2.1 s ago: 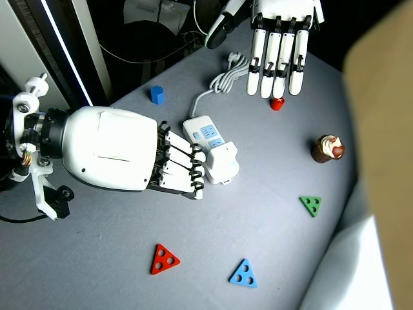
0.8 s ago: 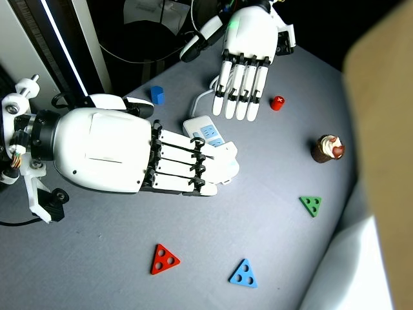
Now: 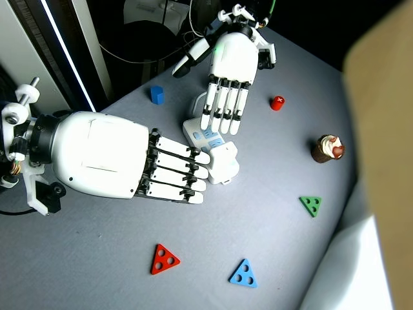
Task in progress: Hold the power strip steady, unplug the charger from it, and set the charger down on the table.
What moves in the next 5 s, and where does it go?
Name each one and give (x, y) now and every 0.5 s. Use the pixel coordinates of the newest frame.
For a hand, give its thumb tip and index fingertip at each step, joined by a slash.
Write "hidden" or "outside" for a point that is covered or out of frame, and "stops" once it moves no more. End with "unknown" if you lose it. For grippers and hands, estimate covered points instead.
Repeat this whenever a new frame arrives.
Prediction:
left robot hand: (145, 132)/(208, 159) (146, 134)/(205, 157) (156, 138)/(210, 158) (167, 142)/(216, 158) (179, 145)/(223, 166) (190, 148)/(229, 174) (203, 149)/(243, 173) (215, 150)/(256, 169) (217, 149)/(257, 165) (218, 149)/(257, 162) (219, 149)/(258, 160)
right robot hand: (175, 75)/(203, 129) (171, 79)/(198, 132) (170, 81)/(197, 133) stops

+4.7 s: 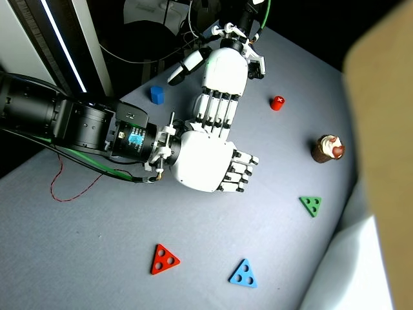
left robot hand: (218, 149)/(257, 161) (219, 149)/(258, 160) (218, 152)/(247, 163) (216, 153)/(243, 163) (214, 153)/(241, 163) (216, 151)/(242, 161) (218, 150)/(244, 159) (218, 150)/(245, 160) (208, 160)/(236, 171) (188, 175)/(215, 188) (178, 179)/(204, 191)

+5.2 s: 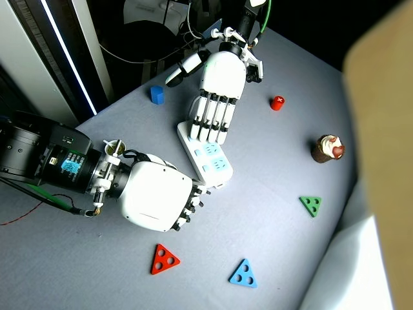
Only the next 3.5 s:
left robot hand: (177, 180)/(202, 192) (178, 183)/(203, 195) (178, 183)/(205, 198) (182, 183)/(215, 201) (187, 182)/(226, 204) (164, 185)/(211, 217) (141, 187)/(196, 231) (127, 189)/(187, 239)
right robot hand: (168, 85)/(193, 138) (168, 85)/(193, 138) (168, 85)/(193, 138) (168, 85)/(193, 138) (168, 85)/(193, 138) (167, 79)/(195, 136) (166, 73)/(197, 134) (165, 70)/(198, 133)

